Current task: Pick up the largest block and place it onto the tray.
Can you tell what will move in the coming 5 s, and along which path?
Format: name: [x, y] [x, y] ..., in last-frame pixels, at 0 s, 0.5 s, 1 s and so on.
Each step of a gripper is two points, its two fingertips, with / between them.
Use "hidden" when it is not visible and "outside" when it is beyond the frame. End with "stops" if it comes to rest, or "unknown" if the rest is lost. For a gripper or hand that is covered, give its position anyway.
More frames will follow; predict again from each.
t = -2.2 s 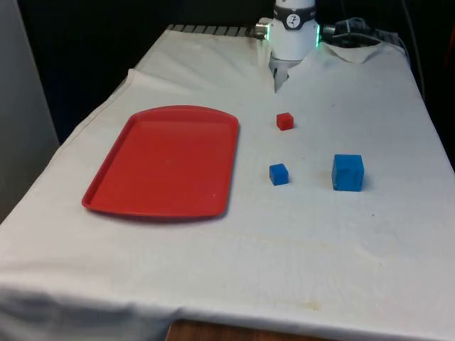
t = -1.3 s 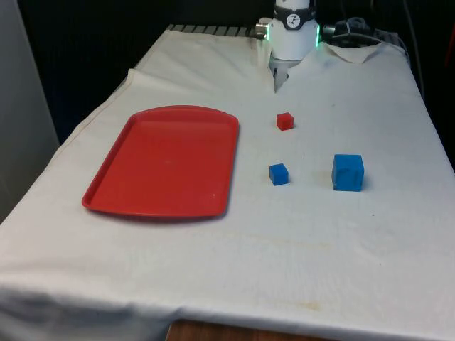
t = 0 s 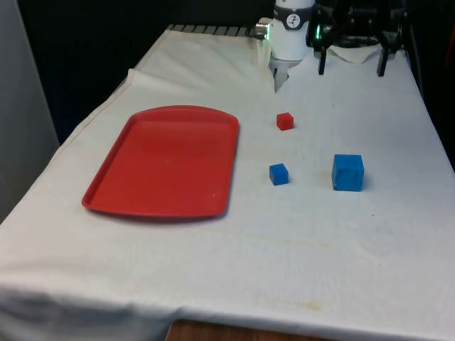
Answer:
black two-finger gripper: [321, 74]/[380, 75] [319, 94]/[378, 96] [324, 116]/[380, 117] [323, 136]/[378, 138] [320, 146]/[373, 147] [320, 150]/[372, 152] [320, 154]/[372, 156] [318, 164]/[369, 168] [316, 170]/[366, 173] [320, 173]/[361, 176] [324, 173]/[356, 176]

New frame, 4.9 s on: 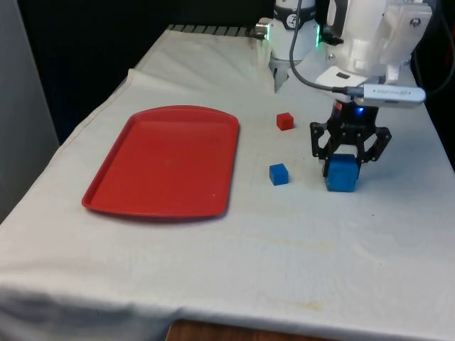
large blue block: [342, 173] [340, 163] [337, 150] [326, 129] [301, 117] [270, 114] [243, 115] [220, 119] [196, 123] [186, 136] [178, 152]
black two-finger gripper: [325, 175]/[356, 178] [322, 167]/[354, 170] [320, 154]/[353, 157] [309, 133]/[342, 136] [284, 121]/[317, 124] [253, 118]/[285, 121] [227, 119]/[258, 123] [205, 123]/[235, 127] [182, 127]/[211, 131] [172, 139]/[200, 143] [164, 154]/[193, 159]

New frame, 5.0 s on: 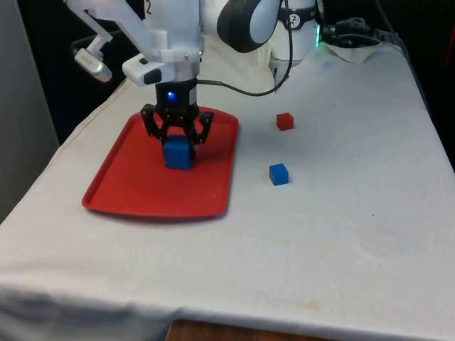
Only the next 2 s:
black two-finger gripper: [164, 154]/[193, 159] [161, 154]/[191, 158] [153, 148]/[197, 154] [146, 135]/[191, 140] [138, 117]/[184, 121]

